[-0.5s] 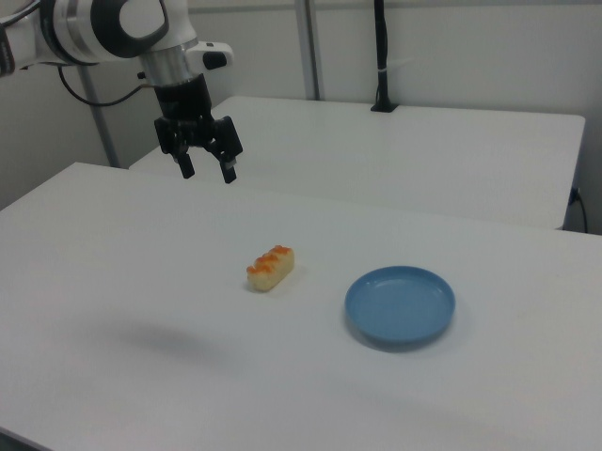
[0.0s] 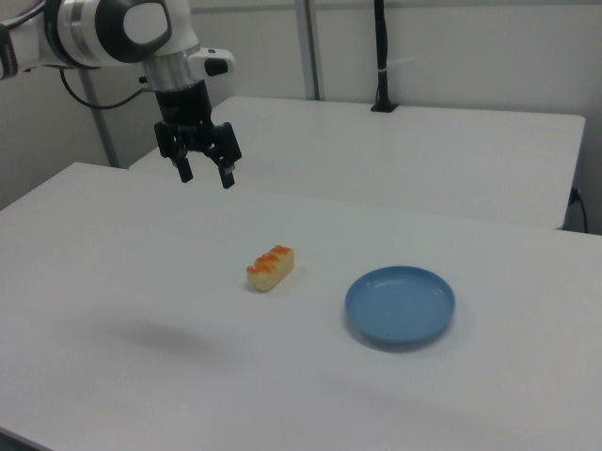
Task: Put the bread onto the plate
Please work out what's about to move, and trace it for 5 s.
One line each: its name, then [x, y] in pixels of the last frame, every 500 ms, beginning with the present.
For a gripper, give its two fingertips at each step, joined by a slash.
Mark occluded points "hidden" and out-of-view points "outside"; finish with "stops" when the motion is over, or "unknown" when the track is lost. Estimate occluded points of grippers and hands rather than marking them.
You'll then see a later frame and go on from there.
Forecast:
golden bread roll: [271, 268] [271, 268] [271, 268] [271, 268] [283, 262] [295, 256] [329, 269] [369, 287] [389, 296] stops
gripper: [228, 186]/[190, 181] [246, 193]/[209, 186] [276, 234]/[243, 225] [286, 261]/[256, 249] [286, 277]/[262, 265] [294, 264]/[286, 260] [356, 267]/[343, 265] [397, 292]/[379, 291] [414, 294]/[374, 291] [391, 246]/[351, 241] [273, 184]/[233, 179]

